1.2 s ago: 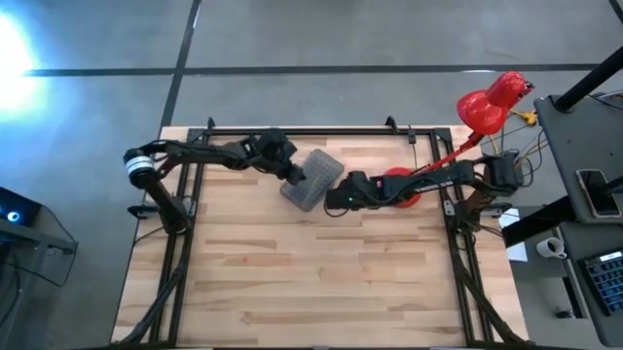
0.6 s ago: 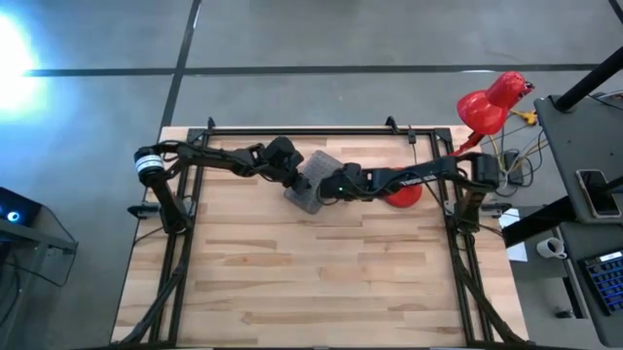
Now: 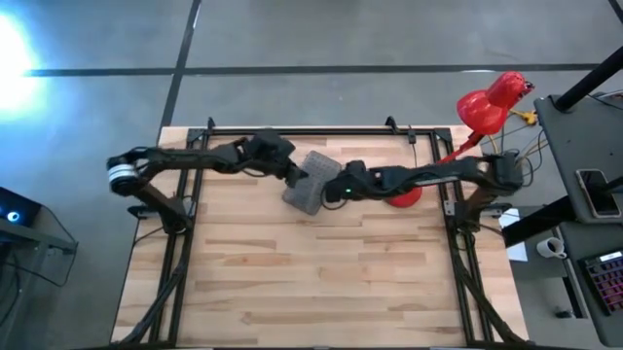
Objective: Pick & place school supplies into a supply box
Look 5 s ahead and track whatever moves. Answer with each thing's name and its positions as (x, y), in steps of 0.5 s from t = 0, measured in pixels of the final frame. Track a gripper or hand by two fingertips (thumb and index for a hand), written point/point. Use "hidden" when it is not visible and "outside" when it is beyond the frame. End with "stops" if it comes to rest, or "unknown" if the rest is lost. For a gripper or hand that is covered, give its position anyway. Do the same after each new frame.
human hand: outside outside outside outside outside outside outside outside (138, 90)/(137, 97) (178, 88)/(180, 94) (231, 86)/(237, 89)
robot's left gripper: (308, 177)/(308, 177) (285, 159)/(285, 159) (266, 207)/(266, 207) (261, 197)/(261, 197) (243, 196)/(243, 196) (243, 189)/(243, 189) (252, 201)/(252, 201) (253, 207)/(253, 207) stops
robot's right gripper: (341, 190)/(341, 190) (364, 183)/(364, 183) (380, 219)/(380, 219) (378, 217)/(378, 217) (386, 204)/(386, 204) (388, 205)/(388, 205) (389, 204)/(389, 204) (394, 200)/(394, 200) stops

